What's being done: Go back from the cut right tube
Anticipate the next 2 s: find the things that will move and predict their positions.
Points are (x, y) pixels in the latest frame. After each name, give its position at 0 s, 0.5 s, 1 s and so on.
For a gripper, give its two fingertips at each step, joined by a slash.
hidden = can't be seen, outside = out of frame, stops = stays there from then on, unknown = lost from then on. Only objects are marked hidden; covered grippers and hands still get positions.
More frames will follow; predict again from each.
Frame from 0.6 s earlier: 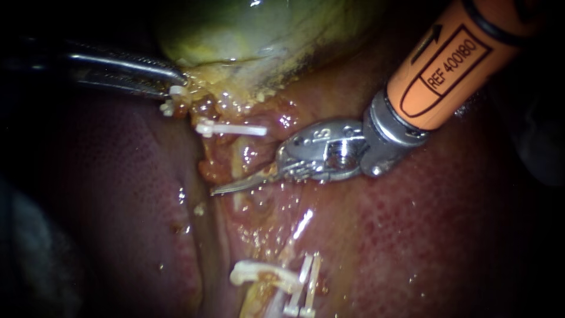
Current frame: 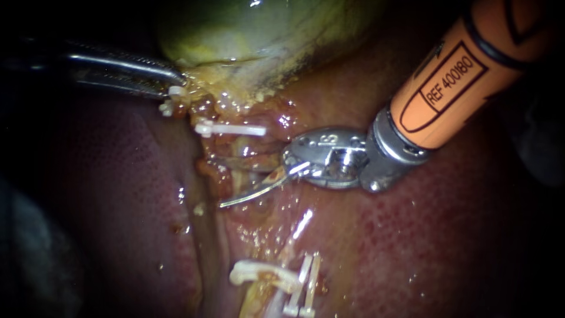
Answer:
green gallbladder: (267, 37) (267, 37) (266, 37) (269, 42) (275, 50)
left gripper: (187, 78)/(175, 96) (186, 77)/(174, 95) (185, 77)/(172, 95) (197, 84)/(184, 102) (227, 103)/(215, 120)
right gripper: (207, 159)/(219, 207) (256, 166)/(259, 223) (338, 161)/(342, 219) (357, 153)/(356, 210) (358, 155)/(358, 211)

